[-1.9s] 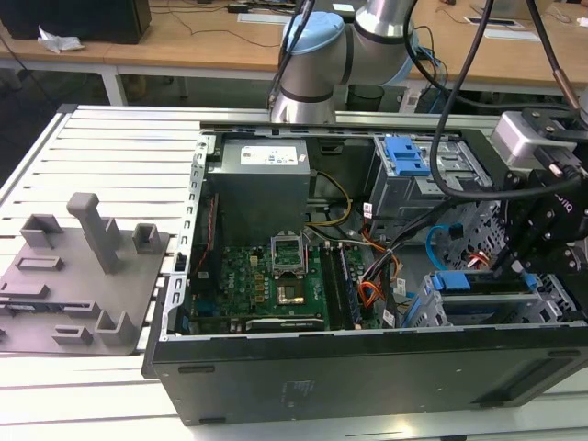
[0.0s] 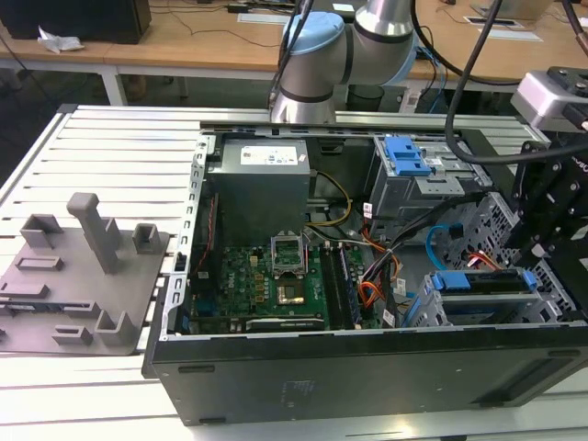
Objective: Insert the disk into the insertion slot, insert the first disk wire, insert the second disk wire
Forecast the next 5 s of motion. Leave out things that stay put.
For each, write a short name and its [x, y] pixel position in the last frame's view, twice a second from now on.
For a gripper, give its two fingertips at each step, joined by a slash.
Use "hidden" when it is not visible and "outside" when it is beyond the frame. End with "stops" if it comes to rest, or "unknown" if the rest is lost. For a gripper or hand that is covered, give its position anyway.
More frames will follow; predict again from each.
gripper: [515, 242]/[524, 257] [515, 242]/[524, 257] [520, 249]/[520, 249] [507, 250]/[507, 250] [499, 250]/[499, 250] [499, 250]/[499, 250] [499, 250]/[499, 250] [495, 243]/[503, 258] [493, 239]/[501, 254] [486, 228]/[494, 243] [484, 226]/[494, 240]

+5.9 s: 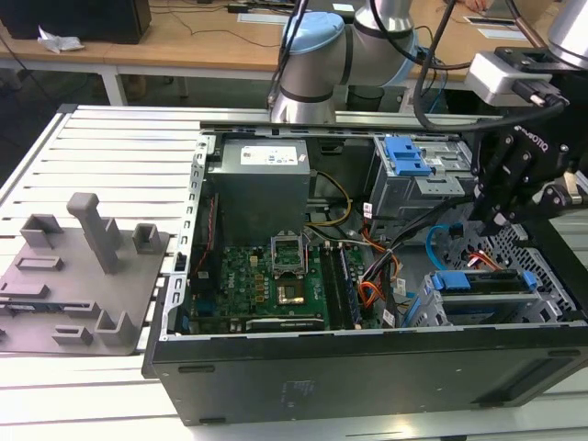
gripper: [479, 217]/[489, 231] [475, 212]/[485, 225] [464, 213]/[473, 226] [453, 218]/[463, 231] [451, 221]/[461, 234] [454, 226]/[457, 230] [454, 226]/[457, 230] [456, 229]/[459, 233] [460, 238]/[464, 242] [464, 245]/[467, 249] [468, 250]/[471, 254]

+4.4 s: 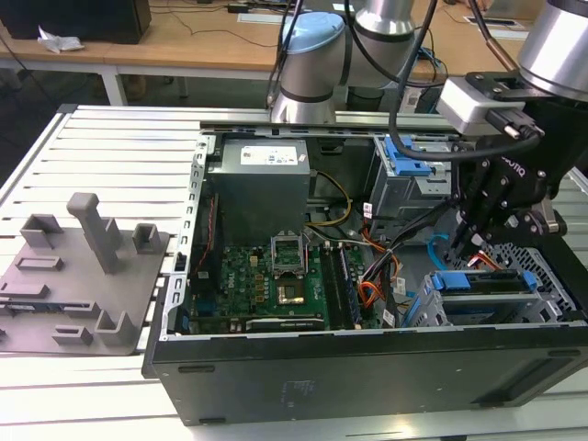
blue SATA cable: [439, 247] [441, 249] [443, 251] [443, 252] [444, 251] [445, 250] [446, 249] [449, 249] [455, 250] [458, 250] [461, 251]
gripper: [463, 243]/[466, 248] [467, 249]/[470, 254] [469, 253]/[472, 257] [468, 253]/[472, 258] [468, 253]/[471, 257] [467, 252]/[470, 257] [466, 251]/[468, 256] [468, 252]/[470, 256] [479, 253]/[481, 257] [484, 256]/[486, 261] [487, 258]/[489, 263]

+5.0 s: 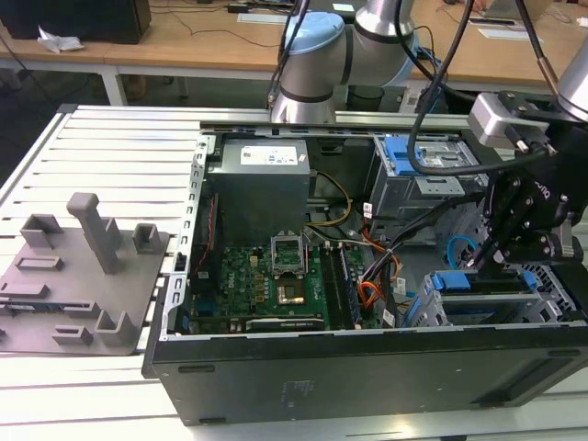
gripper: [487, 258]/[489, 263] [489, 261]/[491, 265] [490, 262]/[492, 267] [490, 265]/[493, 270] [489, 267]/[491, 272] [488, 267]/[491, 273] [492, 258]/[497, 268] [500, 252]/[503, 257] [501, 248]/[501, 248] [493, 245]/[493, 246] [490, 246]/[490, 247]

